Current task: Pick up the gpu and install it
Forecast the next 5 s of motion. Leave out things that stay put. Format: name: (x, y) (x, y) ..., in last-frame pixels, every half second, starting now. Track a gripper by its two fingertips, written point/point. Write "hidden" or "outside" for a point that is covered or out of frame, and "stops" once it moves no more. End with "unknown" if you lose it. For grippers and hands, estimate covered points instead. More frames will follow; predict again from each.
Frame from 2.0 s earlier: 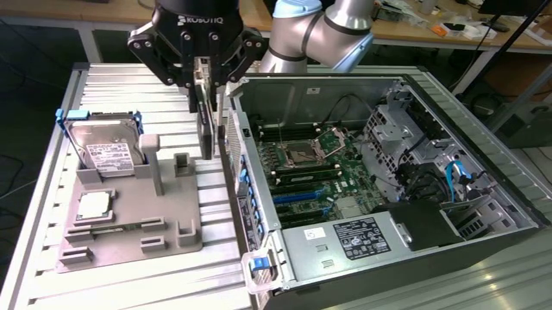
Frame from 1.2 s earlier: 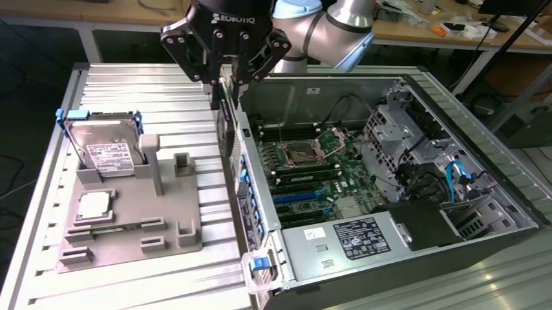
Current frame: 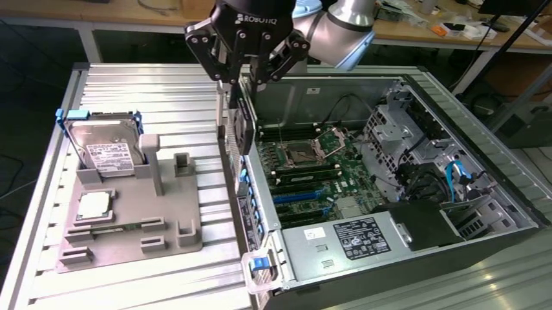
graphics card with black fan: (242, 114) (255, 113) (267, 112) (278, 112) (288, 111) (299, 110) (308, 109) (314, 108) (320, 107) (326, 106) (332, 105)
gripper: (247, 104)/(233, 104) (258, 103)/(244, 104) (271, 103)/(258, 104) (284, 102)/(271, 103) (291, 102)/(279, 103) (304, 101)/(292, 102) (314, 101)/(302, 102) (321, 101)/(310, 102) (328, 100)/(316, 101) (334, 100)/(323, 101) (339, 100)/(328, 101)

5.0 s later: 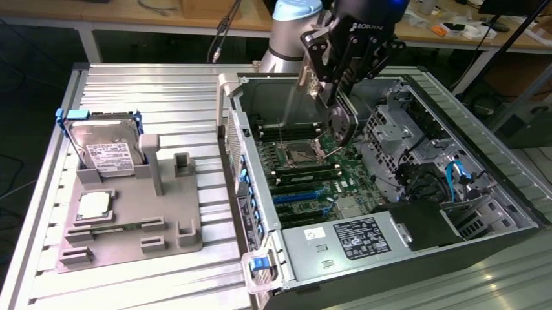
graphics card with black fan: (332, 105) (333, 104) (334, 103) (335, 101) (336, 101) (337, 102) (337, 105) (342, 105) (347, 106) stops
gripper: (339, 100)/(328, 101) (341, 100)/(330, 101) (342, 99)/(331, 101) (343, 99)/(333, 101) (344, 98)/(334, 101) (344, 99)/(334, 101) (345, 100)/(334, 101) (346, 101)/(335, 102) (354, 101)/(343, 102) stops

